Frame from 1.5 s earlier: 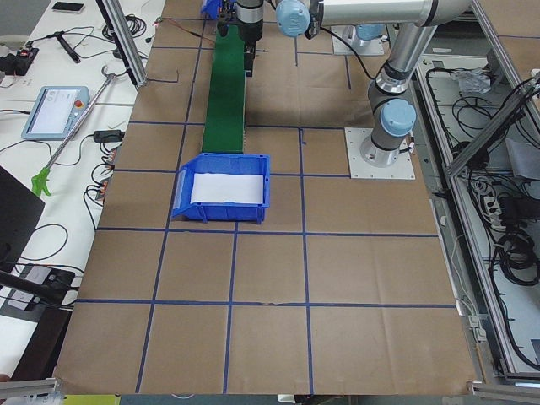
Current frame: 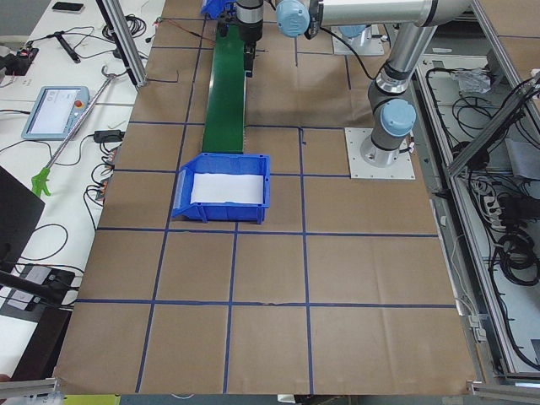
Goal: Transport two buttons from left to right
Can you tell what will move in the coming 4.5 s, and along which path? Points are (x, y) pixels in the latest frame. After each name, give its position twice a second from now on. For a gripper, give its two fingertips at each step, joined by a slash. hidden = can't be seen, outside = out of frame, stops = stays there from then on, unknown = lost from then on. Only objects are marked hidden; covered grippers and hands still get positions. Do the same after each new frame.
robot's right gripper: outside outside (227, 2)/outside (225, 0)/outside outside outside outside outside outside outside

